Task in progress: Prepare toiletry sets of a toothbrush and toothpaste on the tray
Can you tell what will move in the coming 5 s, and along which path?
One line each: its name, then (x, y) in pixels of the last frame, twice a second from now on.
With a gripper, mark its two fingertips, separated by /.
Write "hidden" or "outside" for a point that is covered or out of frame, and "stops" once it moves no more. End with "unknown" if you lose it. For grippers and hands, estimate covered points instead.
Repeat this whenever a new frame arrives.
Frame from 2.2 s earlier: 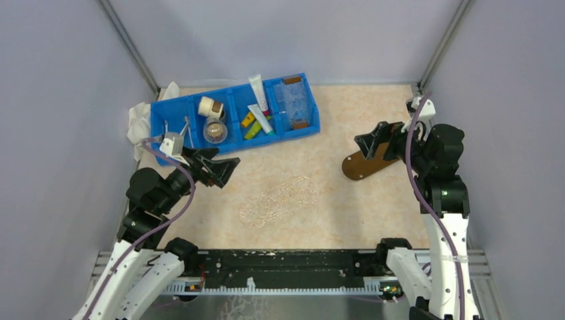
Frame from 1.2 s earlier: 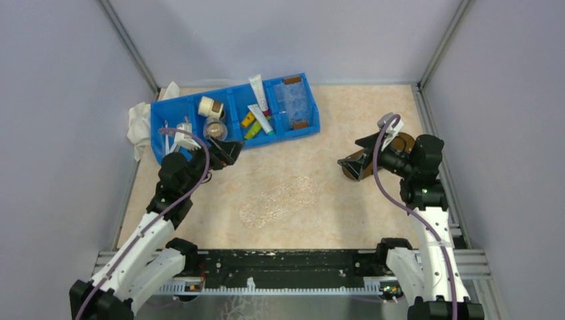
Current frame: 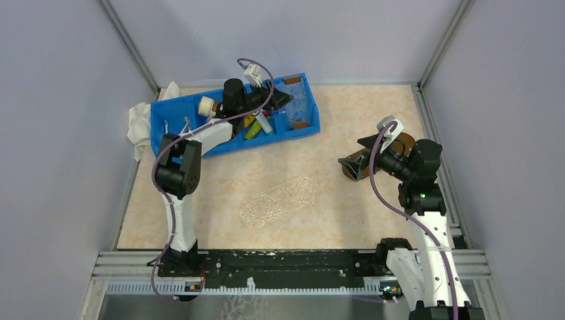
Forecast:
clear acrylic holder with wooden ends: (296, 103) (296, 103) (296, 103) (297, 102) (295, 99) (295, 106) (303, 124) (315, 143) (327, 158) (345, 148) (357, 133)
robot's left gripper: (283, 95)/(292, 97) (283, 93)/(293, 94) (290, 98)/(294, 98) (294, 97)/(294, 97) (292, 94)/(292, 94) (289, 99)/(289, 99) (296, 124)/(296, 124) (308, 145)/(308, 145) (316, 151)/(316, 152) (284, 152)/(288, 169) (245, 167)/(262, 181)
robot's right gripper: (339, 158)/(357, 140) (338, 158)/(357, 140) (339, 158)/(357, 139) (339, 157)/(357, 139) (339, 158)/(357, 139) (335, 160)/(350, 143) (328, 161)/(339, 148) (326, 158)/(334, 149) (327, 158)/(327, 158) (341, 149)/(342, 149) (362, 131)/(362, 131)

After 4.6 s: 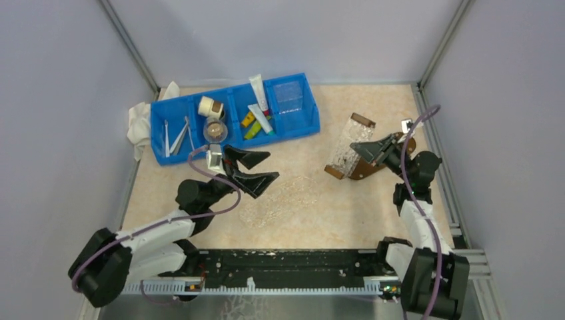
clear acrylic holder with wooden ends: (350, 146) (359, 128) (364, 120) (362, 125) (366, 129) (371, 133) (373, 133) stops
robot's left gripper: (270, 153)/(278, 171) (241, 169)/(260, 181) (234, 168)/(254, 177) stops
robot's right gripper: (352, 143)/(352, 143) (366, 122)/(367, 122) (367, 119)/(367, 119) (366, 120)/(366, 121) (370, 121)/(371, 127) (377, 122)/(379, 129) (379, 127)/(381, 132) (382, 135)/(383, 138) stops

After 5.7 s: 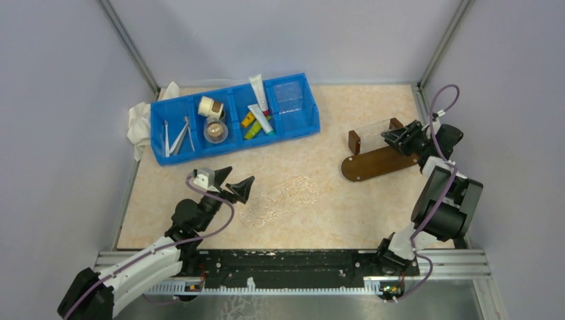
robot's right gripper: (383, 134)/(386, 139) (378, 131)/(383, 138) (380, 135)/(382, 138) (381, 136)/(382, 138) (379, 137)/(379, 138) (385, 139)/(386, 146) (398, 130)/(404, 133) (428, 153)/(429, 153) (436, 162)/(437, 162) (427, 167)/(428, 167) (417, 164)/(418, 164)

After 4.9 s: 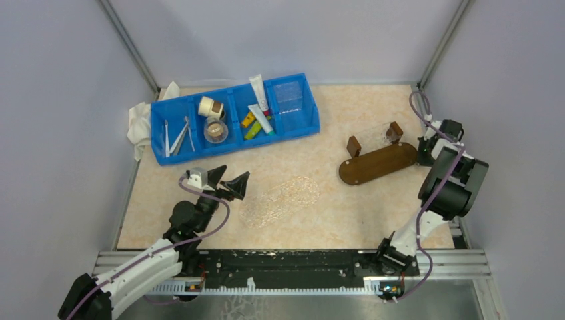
robot's left gripper: (227, 165)/(248, 172) (227, 165)/(248, 172) (237, 174)/(254, 182) (236, 184)/(251, 191) (236, 187)/(251, 193) (237, 188)/(251, 193) (240, 187)/(254, 193) (257, 150)/(276, 157) (281, 98)/(301, 101) (279, 79)/(299, 81) (276, 75)/(292, 79)
robot's right gripper: (418, 164)/(419, 164) (417, 160)/(419, 160) (344, 161)/(350, 154) (322, 187)/(322, 186) (333, 184)/(333, 184) (341, 181)/(342, 180) (330, 176)/(332, 173) (333, 151)/(344, 137) (336, 148)/(348, 137) (338, 144)/(350, 134) (347, 141)/(360, 134)

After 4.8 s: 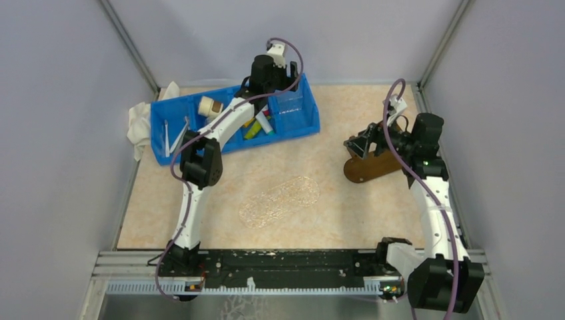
robot's left gripper: (280, 74)/(298, 78) (271, 75)/(284, 77) (276, 79)/(285, 80) (277, 79)/(285, 81) (278, 82)/(286, 83) (283, 85)/(290, 86) (290, 89)/(296, 90) (285, 93)/(295, 95) (280, 88)/(294, 89) (280, 89)/(296, 90) (279, 90)/(298, 88)

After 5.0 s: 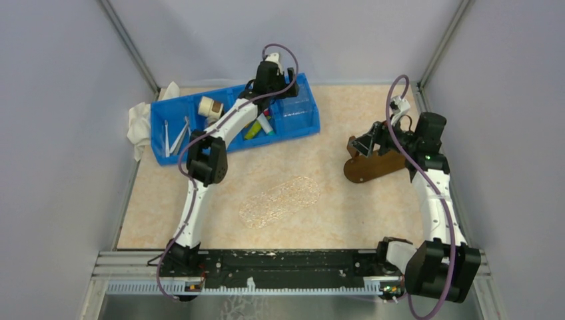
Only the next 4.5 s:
robot's left gripper: (279, 90)/(298, 88) (281, 93)/(302, 90) (282, 93)/(302, 89) (284, 96)/(297, 92) (291, 96)/(295, 95) (298, 96)/(301, 95) (303, 94)/(310, 91) (293, 97)/(307, 99) (250, 81)/(264, 86) (248, 83)/(260, 88)
robot's right gripper: (350, 141)/(363, 135) (350, 141)/(363, 135) (350, 141)/(363, 135) (351, 141)/(363, 135) (351, 141)/(364, 135) (351, 141)/(364, 135) (351, 141)/(364, 135) (350, 137)/(362, 131) (306, 95)/(317, 91) (300, 98)/(317, 96)

